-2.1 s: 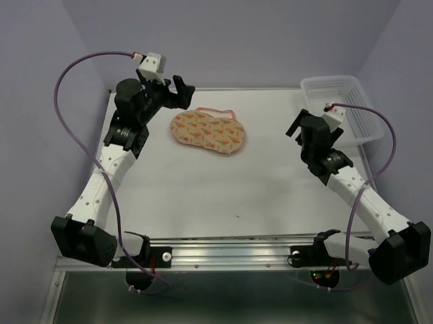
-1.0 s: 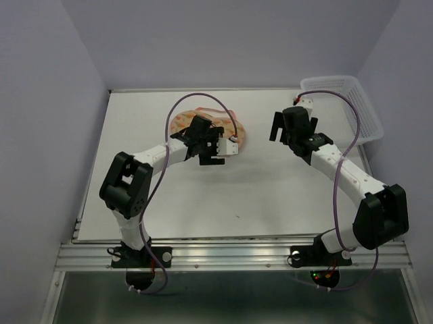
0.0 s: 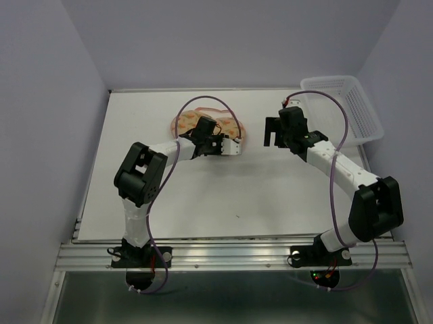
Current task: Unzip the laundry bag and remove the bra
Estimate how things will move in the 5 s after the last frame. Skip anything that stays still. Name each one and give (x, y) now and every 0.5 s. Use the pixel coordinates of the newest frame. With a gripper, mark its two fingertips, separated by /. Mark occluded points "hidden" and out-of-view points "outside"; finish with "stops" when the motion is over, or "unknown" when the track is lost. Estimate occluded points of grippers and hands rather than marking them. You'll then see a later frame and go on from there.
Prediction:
pink patterned laundry bag: (208, 131) (213, 129) (224, 128) (222, 133) (222, 134) (222, 134) (221, 134) (222, 137) (220, 146) (219, 151) (220, 153)
robot's left gripper: (219, 143)/(218, 149) (225, 140)/(225, 140) (234, 133)/(234, 133) (236, 139)/(236, 139) (237, 140)/(237, 140) (237, 140)/(237, 140) (237, 140)/(237, 140) (234, 145)/(234, 145) (230, 156)/(230, 156) (230, 149)/(226, 169) (244, 146)/(242, 167)
robot's right gripper: (268, 138)/(291, 139) (266, 138)/(289, 137) (252, 146)/(273, 140) (240, 145)/(261, 141) (242, 139)/(255, 137) (246, 138)/(251, 137) (249, 137)/(249, 137) (261, 137)/(261, 137) (261, 143)/(261, 143) (258, 148)/(258, 148) (247, 150)/(247, 150)

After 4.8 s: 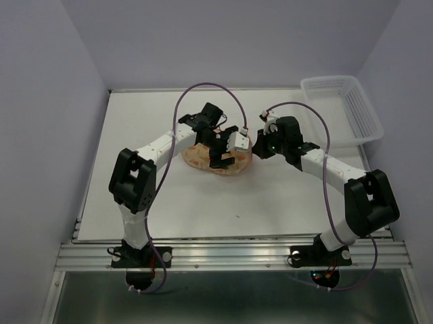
pink patterned laundry bag: (217, 155) (223, 151) (227, 149) (229, 147) (234, 145) (233, 148) (228, 152) (223, 156) (225, 156) (247, 146) (252, 151)
robot's left gripper: (232, 149)/(229, 169) (247, 137)/(251, 158) (246, 148)/(261, 168) (243, 150)/(259, 168) (249, 157)/(249, 157) (241, 160)/(241, 160) (237, 162)/(237, 162) (225, 165)/(225, 165) (222, 168)/(222, 168) (198, 151)/(216, 161) (212, 155)/(232, 168)
robot's right gripper: (250, 150)/(250, 150) (252, 146)/(252, 146) (256, 144)/(256, 144) (255, 147)/(255, 147) (254, 148)/(254, 148) (260, 145)/(260, 145) (265, 145)/(265, 145) (252, 153)/(252, 153) (250, 155)/(250, 155) (262, 144)/(262, 144) (251, 152)/(251, 152)

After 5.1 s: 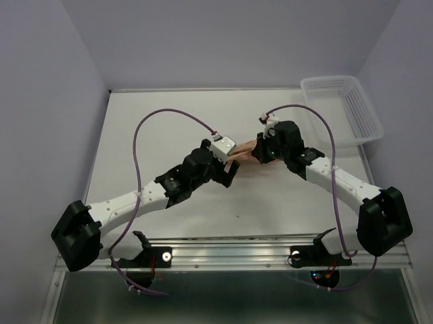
pink patterned laundry bag: (252, 153) (252, 155) (250, 156) (249, 156) (252, 155) (250, 155) (250, 157) (252, 155) (238, 149) stops
robot's left gripper: (217, 155)/(236, 169) (223, 149)/(239, 167) (231, 145)/(243, 161) (239, 156)/(239, 156) (234, 157)/(234, 157) (229, 155)/(229, 155) (223, 154)/(223, 154) (220, 146)/(231, 165) (238, 152)/(249, 174) (242, 148)/(254, 168) (251, 154)/(251, 154)
robot's right gripper: (250, 153)/(250, 153) (249, 153)/(249, 153) (249, 153)/(249, 153) (255, 151)/(255, 151) (286, 144)/(286, 144) (291, 145)/(291, 145) (280, 155)/(280, 155) (281, 148)/(281, 148) (259, 154)/(259, 154) (254, 155)/(254, 155) (258, 153)/(258, 153)

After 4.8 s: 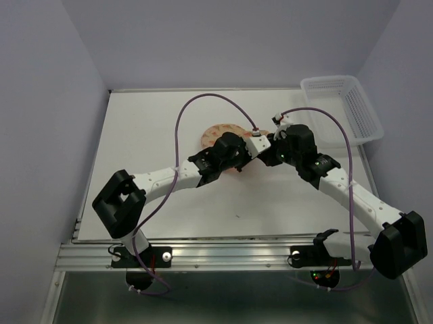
pink patterned laundry bag: (233, 146) (239, 149) (237, 154) (229, 162) (226, 164) (230, 158) (236, 161) (236, 165) (234, 164) stops
robot's left gripper: (251, 154)/(251, 154) (250, 156)/(250, 156) (248, 159)/(248, 159) (241, 164)/(241, 164) (239, 165)/(239, 165) (246, 171)/(246, 171) (234, 164)/(245, 184) (183, 145)/(204, 144) (156, 173)/(173, 160) (159, 171)/(175, 158) (159, 170)/(176, 158)
robot's right gripper: (255, 155)/(255, 155) (266, 145)/(266, 145) (276, 145)/(276, 145) (260, 160)/(260, 160) (257, 159)/(257, 159) (266, 159)/(266, 159) (270, 167)/(289, 167) (237, 167)/(256, 154) (213, 176)/(228, 160) (220, 170)/(227, 163) (222, 167)/(222, 167)

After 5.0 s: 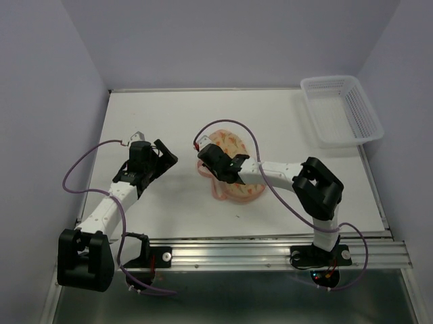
pink patterned laundry bag: (232, 166) (233, 163) (239, 163) stops
yellow bra: hidden (224, 165) (224, 165) (224, 165) (224, 165) (225, 164) (230, 151) (278, 105) (344, 83) (335, 110) (336, 120)
robot's left gripper: (159, 170)/(176, 158) (161, 171)/(178, 159) (161, 172)/(178, 160) (161, 169)/(178, 158) (160, 169)/(177, 157) (158, 167)/(175, 155) (158, 166)/(175, 154) (161, 164)/(178, 152) (163, 165)/(180, 154) (162, 162)/(180, 151) (166, 162)/(183, 152)
robot's right gripper: (222, 167)/(222, 167) (245, 139)/(245, 139) (259, 142)/(279, 142) (226, 148)/(246, 140) (217, 160)/(236, 153) (222, 166)/(229, 164) (225, 152)/(226, 152) (292, 94)/(293, 94) (347, 81)/(348, 81) (344, 104)/(366, 106) (306, 101)/(330, 101)

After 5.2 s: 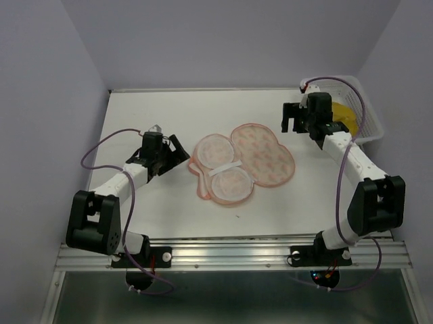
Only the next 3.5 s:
pink patterned laundry bag: (242, 164) (242, 164) (242, 164) (239, 158) (233, 159) (229, 161) stops
robot's left gripper: (172, 166)/(189, 156) (185, 169)/(198, 162) (198, 162)/(198, 162) (200, 157)/(200, 157) (202, 158)/(202, 158) (200, 158)/(201, 157) (173, 152)/(191, 141) (137, 155)/(154, 138)
robot's right gripper: (283, 123)/(305, 122) (277, 150)/(296, 151) (288, 157)/(288, 157) (264, 147)/(264, 147) (221, 162)/(221, 162) (207, 177)/(217, 170) (236, 148)/(256, 143) (314, 144)/(335, 157)

